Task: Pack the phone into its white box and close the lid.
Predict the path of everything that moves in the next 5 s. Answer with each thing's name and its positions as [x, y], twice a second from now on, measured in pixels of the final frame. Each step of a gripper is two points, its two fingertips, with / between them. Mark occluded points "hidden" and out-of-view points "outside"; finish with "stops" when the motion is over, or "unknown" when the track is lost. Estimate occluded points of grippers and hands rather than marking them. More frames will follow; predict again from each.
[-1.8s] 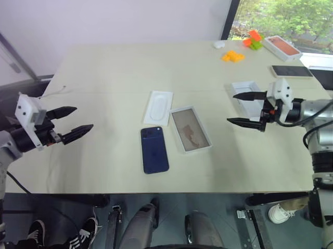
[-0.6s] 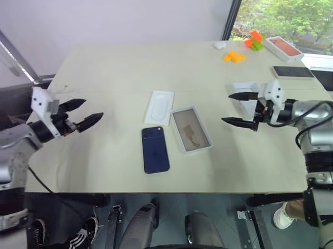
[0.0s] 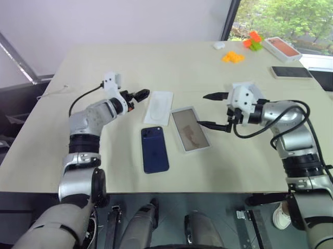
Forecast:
white moulded insert tray: [159, 108] [159, 108] [159, 108] [159, 108] [160, 108] [162, 107] [161, 102] [163, 99] [178, 108] [190, 118] [190, 122]
left gripper: [137, 94]/[150, 91] [146, 102]/[156, 99] [151, 108]/[159, 105] [147, 114]/[155, 110] [146, 120]/[152, 117] [149, 120]/[152, 118] [148, 114]/[150, 113] [150, 113]/[151, 111] [163, 121]/[165, 120] [176, 130]/[179, 128] [176, 132]/[182, 129]
right gripper: [203, 97]/[197, 122] [205, 97]/[198, 122] [206, 97]/[198, 122] [206, 97]/[198, 122] [206, 97]/[198, 121] [206, 96]/[198, 121] [206, 95]/[198, 120] [209, 96]/[202, 120] [215, 96]/[207, 119] stops

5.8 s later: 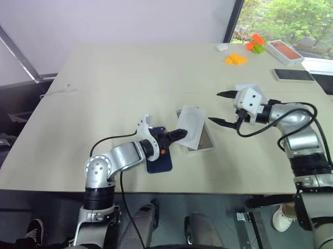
white moulded insert tray: [190, 128] [189, 128] [189, 128] [190, 128] [193, 129] [196, 129] [197, 130] [194, 130] [189, 131] [189, 131] [192, 130]
left gripper: [176, 136]/[188, 132] [169, 135]/[181, 130] [160, 129]/[169, 124] [159, 127]/[167, 122] [161, 127]/[167, 122] [162, 126]/[168, 121] [157, 125]/[160, 123] [150, 129]/[152, 127] [148, 128]/[149, 126] [147, 125]/[148, 123] [146, 123]/[148, 121]
right gripper: [216, 94]/[208, 118] [213, 95]/[205, 118] [210, 95]/[202, 118] [208, 96]/[200, 117] [205, 100]/[199, 115] [202, 104]/[199, 113] [192, 115]/[191, 117] [186, 125]/[186, 127] [180, 129]/[180, 131] [184, 127]/[184, 130] [193, 125]/[193, 128]

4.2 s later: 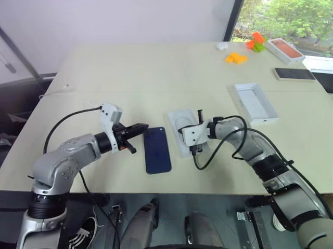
white moulded insert tray: [188, 132] [189, 131] [194, 129] stops
white box base with brown interior: [188, 133] [189, 132] [194, 130] stops
left gripper: [147, 127]/[149, 125] [146, 124]/[148, 122] [146, 123]/[148, 121] [138, 122]/[140, 120] [130, 121]/[132, 119] [125, 128]/[128, 126] [125, 136]/[129, 133] [135, 145]/[144, 142] [143, 149]/[154, 145] [145, 149]/[157, 143] [146, 148]/[158, 142]
right gripper: [178, 130]/[178, 132] [188, 126]/[188, 128] [196, 125]/[196, 127] [194, 113]/[191, 123] [191, 102]/[185, 119] [183, 109]/[179, 120] [171, 131]/[170, 136] [167, 143]/[167, 144] [167, 144]/[167, 146] stops

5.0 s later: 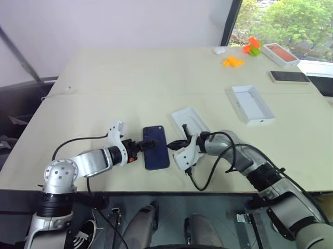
white moulded insert tray: [195, 129] [195, 129] [195, 129] [195, 129] [195, 129] [195, 129] [195, 129] [196, 129] [195, 128] [186, 122] [188, 129]
white box base with brown interior: [195, 130] [195, 130] [195, 130] [195, 130] [195, 130] [195, 130] [195, 130] [196, 130] [195, 129] [186, 123] [188, 130]
dark blue phone: [156, 148] [146, 146] [149, 144] [147, 139] [136, 123] [138, 122] [138, 123] [139, 124] [139, 124] [136, 123] [137, 123]
left gripper: [146, 148]/[158, 142] [148, 148]/[162, 141] [148, 150]/[152, 148] [146, 143]/[150, 141] [139, 129]/[143, 126] stops
right gripper: [166, 145]/[167, 147] [158, 148]/[158, 149] [159, 147]/[159, 149] [157, 130]/[157, 142] [179, 114]/[175, 138] [196, 138]/[204, 162] [198, 139]/[205, 154] [200, 142]/[205, 153] [199, 143]/[201, 150] [183, 135]/[181, 142] [186, 145]/[184, 152]

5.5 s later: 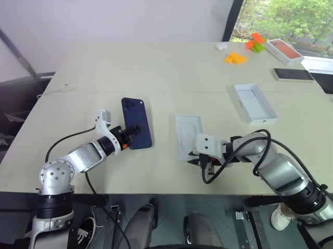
white moulded insert tray: [189, 136] [188, 144] [188, 145] [188, 145] [188, 145] [188, 145] [186, 144] [185, 143] [183, 144] stops
white box base with brown interior: [189, 137] [188, 145] [188, 145] [188, 145] [188, 145] [188, 145] [186, 145] [185, 144] [183, 145] stops
dark blue phone: [137, 123] [138, 123] [143, 123] [163, 128] [180, 134] [185, 140] [185, 141] [184, 142] [182, 142] stops
left gripper: [139, 129]/[143, 127] [141, 128]/[144, 126] [144, 129]/[148, 127] [164, 133]/[168, 131] [181, 139]/[185, 137] [186, 143]/[191, 141] [187, 142]/[198, 136] [186, 142]/[201, 137] [184, 144]/[197, 140] [178, 139]/[190, 134] [177, 139]/[185, 135]
right gripper: [188, 154]/[187, 161] [181, 136]/[180, 153] [197, 114]/[193, 132] [208, 114]/[203, 131] [212, 117]/[208, 135] [210, 117]/[206, 134] [209, 117]/[205, 135] [207, 117]/[203, 134] [204, 117]/[200, 134] [202, 118]/[198, 135] [196, 125]/[194, 136]

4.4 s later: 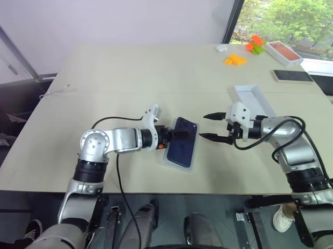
white moulded insert tray: [181, 145] [181, 145] [181, 145] [181, 145] [181, 145] [181, 145] [183, 145] [187, 146] [191, 146] [202, 145] [216, 143]
white box base with brown interior: [181, 146] [181, 146] [181, 146] [181, 146] [181, 146] [181, 146] [182, 146] [186, 147] [191, 147] [202, 146] [216, 144]
dark blue phone: [182, 142] [182, 143] [181, 144] [181, 145] [181, 145] [181, 145] [183, 145] [187, 146] [191, 146] [202, 145] [216, 143]
left gripper: [178, 139]/[191, 134] [177, 139]/[186, 135] [176, 139]/[181, 135] [176, 139]/[178, 137] [169, 134]/[173, 131] [162, 130]/[168, 126] [161, 129]/[167, 126] [168, 135]/[172, 133] [174, 141]/[177, 140] [186, 141]/[188, 140] [198, 141]/[200, 139]
right gripper: [203, 117]/[199, 134] [197, 123]/[194, 135] [191, 130]/[190, 137] [187, 136]/[187, 138] [196, 129]/[194, 139] [205, 123]/[200, 141] [208, 123]/[203, 141] [208, 130]/[205, 141] [208, 137]/[207, 141] [216, 136]/[216, 138] [227, 133]/[227, 135]

